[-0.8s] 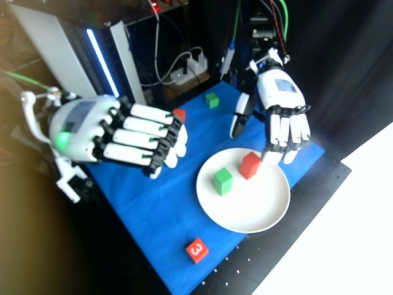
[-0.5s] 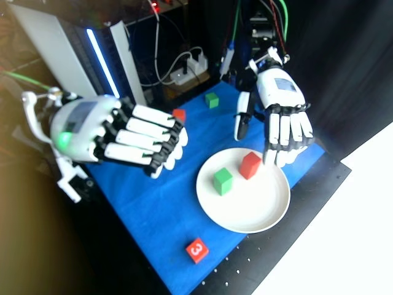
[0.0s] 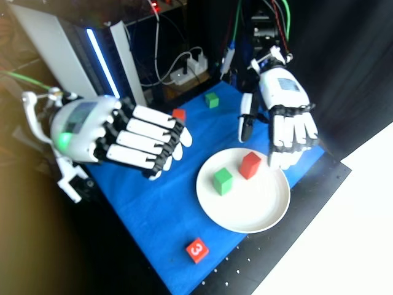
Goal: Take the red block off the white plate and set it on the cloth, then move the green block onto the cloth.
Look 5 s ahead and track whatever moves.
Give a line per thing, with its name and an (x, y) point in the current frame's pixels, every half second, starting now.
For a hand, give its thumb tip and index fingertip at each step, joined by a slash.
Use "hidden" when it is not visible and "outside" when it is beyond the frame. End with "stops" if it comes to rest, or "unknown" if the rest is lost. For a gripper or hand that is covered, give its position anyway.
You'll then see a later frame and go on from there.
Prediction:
red rectangular block: (250, 165) (250, 165) (249, 165) (251, 161) (254, 153) (255, 140) (246, 113) (231, 108) (215, 118) (200, 135) (200, 135)
green rectangular block: (223, 181) (223, 181) (223, 181) (225, 183) (227, 185) stops
white plate: (243, 190) (243, 190) (243, 190) (245, 190) (249, 190) stops
left robot hand: (156, 141)/(188, 144) (155, 142)/(187, 145) (155, 143)/(187, 146) (155, 143)/(187, 146) (155, 143)/(187, 147) (155, 143)/(187, 146) (156, 141)/(188, 144) (155, 142)/(187, 145) (155, 143)/(186, 146) (164, 148)/(195, 151) (188, 162)/(216, 164)
right robot hand: (243, 141)/(273, 168) (243, 148)/(266, 170) (243, 155)/(259, 172) (245, 154)/(258, 168) (249, 146)/(261, 161) (250, 134)/(262, 148) (241, 105)/(251, 119) (228, 99)/(235, 113) (218, 97)/(231, 114) (214, 97)/(238, 117) (219, 97)/(242, 115)

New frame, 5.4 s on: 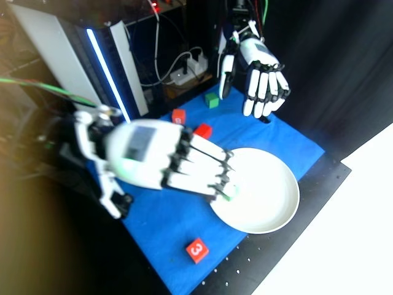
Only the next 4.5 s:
green rectangular block: (230, 187) hidden hidden hidden hidden hidden hidden (177, 149) (169, 160) (167, 150)
left robot hand: (208, 173)/(232, 174) (215, 177)/(240, 179) (223, 181)/(247, 184) (225, 184)/(244, 187) (223, 182)/(239, 184) (218, 174)/(234, 175) (197, 152)/(217, 150) (163, 140)/(184, 136) (156, 134)/(184, 131) (149, 125)/(178, 123)
right robot hand: (222, 98)/(246, 114) (222, 97)/(245, 114) (222, 97)/(245, 114) (221, 97)/(244, 113) (222, 96)/(245, 113) (223, 96)/(246, 112) (224, 96)/(246, 112) (227, 93)/(250, 108) stops

